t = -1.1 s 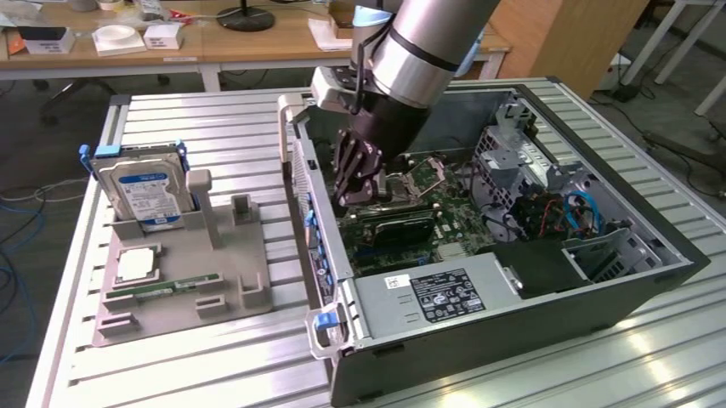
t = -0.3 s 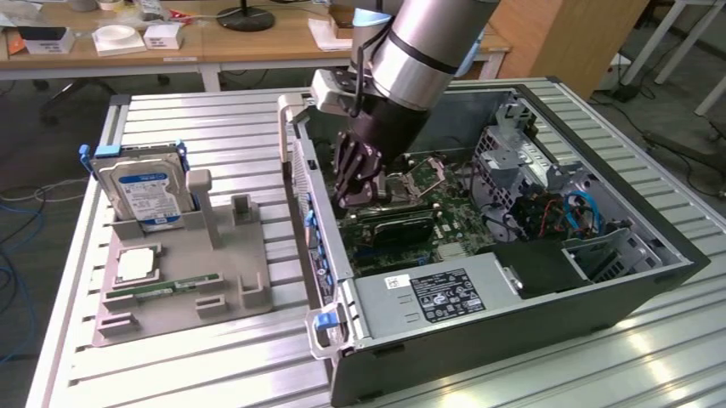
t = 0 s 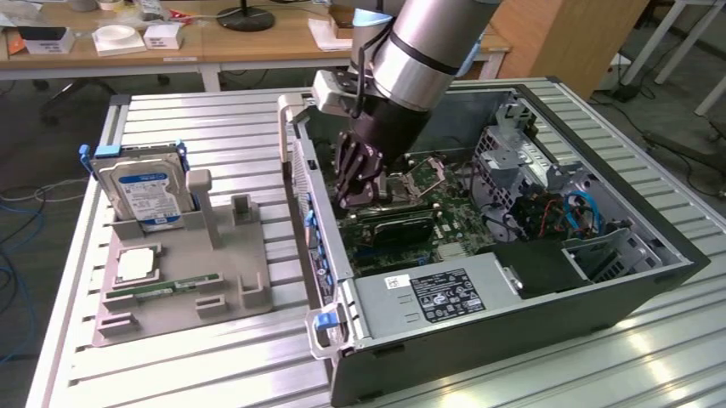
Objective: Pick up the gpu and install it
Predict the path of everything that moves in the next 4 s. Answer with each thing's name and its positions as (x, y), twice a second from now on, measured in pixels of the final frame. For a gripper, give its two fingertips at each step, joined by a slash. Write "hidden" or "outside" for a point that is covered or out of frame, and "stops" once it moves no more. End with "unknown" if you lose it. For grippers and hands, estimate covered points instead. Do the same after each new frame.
gripper: (337, 216)/(338, 216) (344, 215)/(344, 215) (350, 214)/(350, 214) stops

